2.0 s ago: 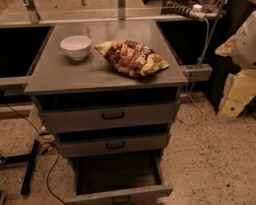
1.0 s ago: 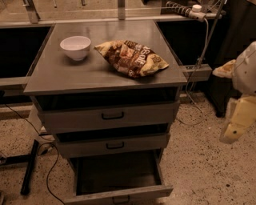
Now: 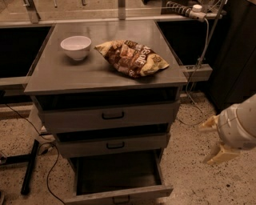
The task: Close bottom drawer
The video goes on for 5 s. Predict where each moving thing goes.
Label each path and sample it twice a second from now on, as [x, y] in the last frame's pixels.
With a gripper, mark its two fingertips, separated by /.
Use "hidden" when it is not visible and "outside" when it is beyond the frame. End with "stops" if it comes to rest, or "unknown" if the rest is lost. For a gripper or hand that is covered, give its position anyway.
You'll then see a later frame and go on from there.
robot gripper with yellow fingers: [199, 129]/[204, 162] [198, 135]/[202, 154] [198, 142]/[200, 147] [189, 148]/[191, 152] [184, 153]/[186, 157] [182, 156]/[184, 161] [182, 156]/[184, 161] [175, 163]/[177, 167] [172, 169]/[173, 173] [169, 174]/[171, 177] [166, 179]/[168, 182]

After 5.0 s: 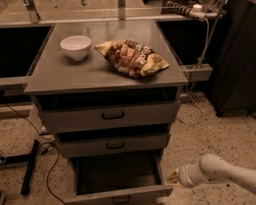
gray drawer with black handle: [118, 179] [118, 179] [118, 179] [118, 179] [118, 179] [118, 179] [118, 179] [118, 179] [118, 175] [117, 164] [116, 157]
robot gripper with yellow fingers: [166, 179]/[168, 182] [159, 185]/[161, 188] [152, 191]/[154, 195] [151, 196]/[153, 200] [150, 199]/[152, 203] [149, 199]/[151, 202] [149, 199]/[151, 202] [149, 196]/[152, 203] [148, 189]/[154, 203] [146, 178]/[151, 203] [141, 172]/[144, 190]

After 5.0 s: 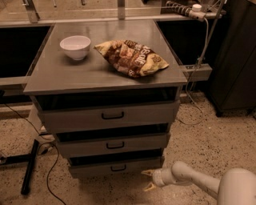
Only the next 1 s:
robot gripper with yellow fingers: [141, 172]/[144, 190] [142, 164]/[144, 185] [143, 156]/[146, 188]

